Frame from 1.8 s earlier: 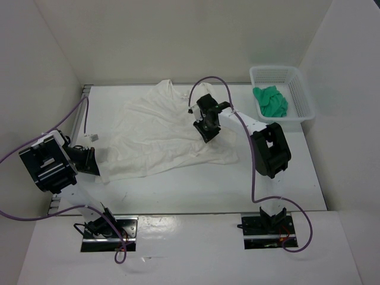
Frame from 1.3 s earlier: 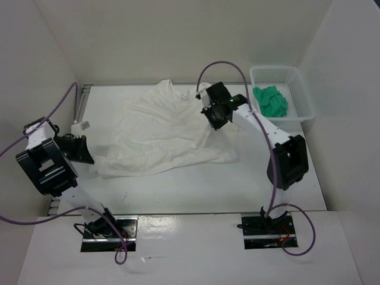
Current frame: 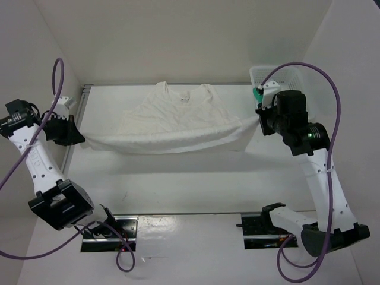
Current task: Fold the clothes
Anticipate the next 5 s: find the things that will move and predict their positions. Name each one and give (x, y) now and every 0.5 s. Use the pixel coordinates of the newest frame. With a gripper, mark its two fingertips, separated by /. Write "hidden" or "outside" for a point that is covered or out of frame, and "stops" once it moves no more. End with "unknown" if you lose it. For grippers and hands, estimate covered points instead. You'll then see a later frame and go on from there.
white tank top: (177, 126) (181, 132) (184, 142) (185, 149) (186, 152) stops
robot's left gripper: (85, 139)/(85, 139) (86, 135)/(86, 135) (87, 138)/(87, 138) (91, 140)/(91, 140) (98, 138)/(98, 138) (101, 140)/(101, 140) (104, 148)/(104, 148) (92, 136)/(92, 136) (99, 132)/(99, 132) (98, 143)/(98, 143) (100, 147)/(100, 147)
robot's right gripper: (262, 121)/(262, 121) (284, 127)/(284, 127) (284, 129)/(284, 129) (287, 128)/(287, 128) (286, 119)/(286, 119) (288, 118)/(288, 118) (301, 127)/(301, 127) (305, 122)/(305, 122) (301, 121)/(301, 121) (289, 124)/(289, 124) (273, 127)/(273, 127)

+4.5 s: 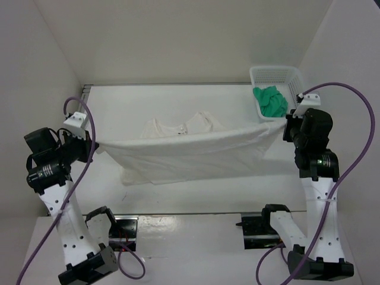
white tank top: (188, 153) (187, 153) (188, 151) (190, 149) (192, 150) (193, 151) (192, 153) (185, 145) (183, 138) stops
robot's left gripper: (98, 143)/(98, 143) (100, 147)/(100, 147) (93, 139)/(93, 139) (92, 139)/(92, 139) (91, 146)/(91, 146) (90, 150)/(90, 150) (89, 147)/(89, 147) (88, 117)/(88, 117) (104, 112)/(104, 112) (113, 111)/(113, 111) (116, 108)/(116, 108)
robot's right gripper: (289, 124)/(289, 124) (273, 127)/(273, 127) (281, 116)/(281, 116) (301, 119)/(301, 119) (307, 126)/(307, 126) (310, 127)/(310, 127) (303, 126)/(303, 126) (277, 103)/(277, 103) (260, 91)/(260, 91) (252, 90)/(252, 90) (246, 88)/(246, 88)

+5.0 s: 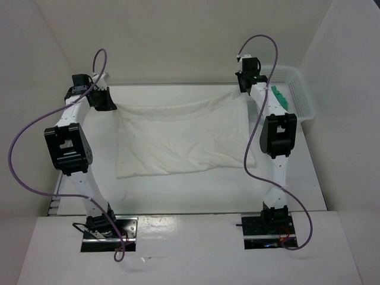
white tank top: (184, 137) (188, 136) (188, 136) (188, 136) (188, 136) (188, 136) (190, 136) (193, 137) (192, 143) (190, 152) (189, 158)
robot's left gripper: (116, 108)/(116, 108) (108, 106)/(120, 105) (108, 115)/(123, 119) (114, 157)/(128, 161) (114, 163)/(127, 166) (119, 170)/(127, 172) (125, 172)/(125, 172) (126, 169)/(126, 169) (117, 170)/(117, 170) (110, 180)/(110, 180) (96, 181)/(102, 185)
robot's right gripper: (246, 88)/(246, 88) (237, 86)/(248, 84) (230, 104)/(246, 101) (236, 153)/(252, 147) (242, 153)/(259, 147) (245, 152)/(261, 147) (252, 158)/(253, 157) (266, 158)/(266, 158) (262, 168)/(262, 168) (263, 171)/(263, 171) (259, 179)/(270, 168)

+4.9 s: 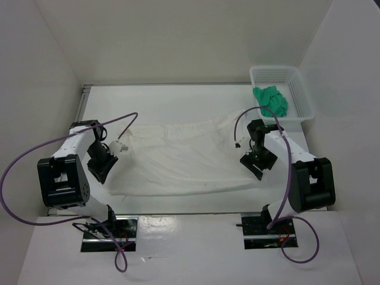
robot's left gripper: (101, 181)/(104, 183) (90, 147)/(101, 153) (101, 135)/(116, 136) (97, 142)/(113, 141) (118, 150)/(133, 154) (124, 161)/(139, 166) (125, 165)/(140, 170) (119, 165)/(136, 169) stops
robot's right gripper: (259, 179)/(269, 169) (250, 151)/(260, 140) (203, 138)/(210, 126) (186, 134)/(189, 127) (185, 133)/(188, 126) (191, 128)/(195, 122) (190, 127)/(194, 120) (187, 132)/(193, 121) (185, 140)/(189, 130) (185, 141)/(189, 132) (185, 137)/(186, 135)

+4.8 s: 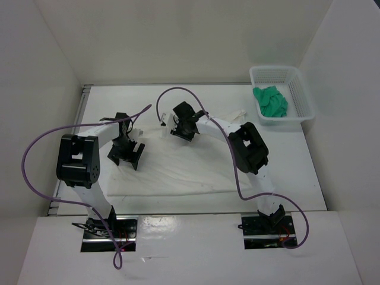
white tank top: (187, 159) (187, 158) (186, 157) (186, 156) (186, 156) (186, 156) (186, 156) (186, 155) (185, 151) stops
robot's right gripper: (186, 139)/(187, 134) (186, 135)/(186, 133) (191, 120)/(191, 120) (185, 113)/(185, 113) (182, 116)/(186, 108) (175, 116)/(181, 105) (168, 126)/(174, 113) (169, 127)/(174, 114) (168, 118)/(175, 105) (176, 109)/(185, 96) (187, 99)/(198, 87)

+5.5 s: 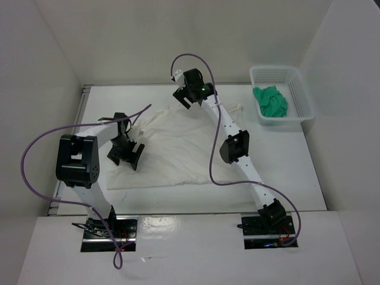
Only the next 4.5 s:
robot's left gripper: (120, 165)/(136, 169) (120, 165)/(136, 169) (120, 165)/(136, 169) (120, 165)/(136, 169) (120, 165)/(136, 169) (120, 165)/(136, 169) (121, 165)/(137, 169) (119, 143)/(136, 146) (119, 141)/(136, 144) (124, 137)/(140, 140)
robot's right gripper: (187, 103)/(198, 90) (192, 111)/(202, 98) (194, 121)/(202, 108) (199, 114)/(208, 101) (211, 103)/(222, 91) (217, 99)/(229, 88) (209, 87)/(225, 79) (205, 155)/(219, 145) (205, 148)/(219, 138) (207, 154)/(218, 145)

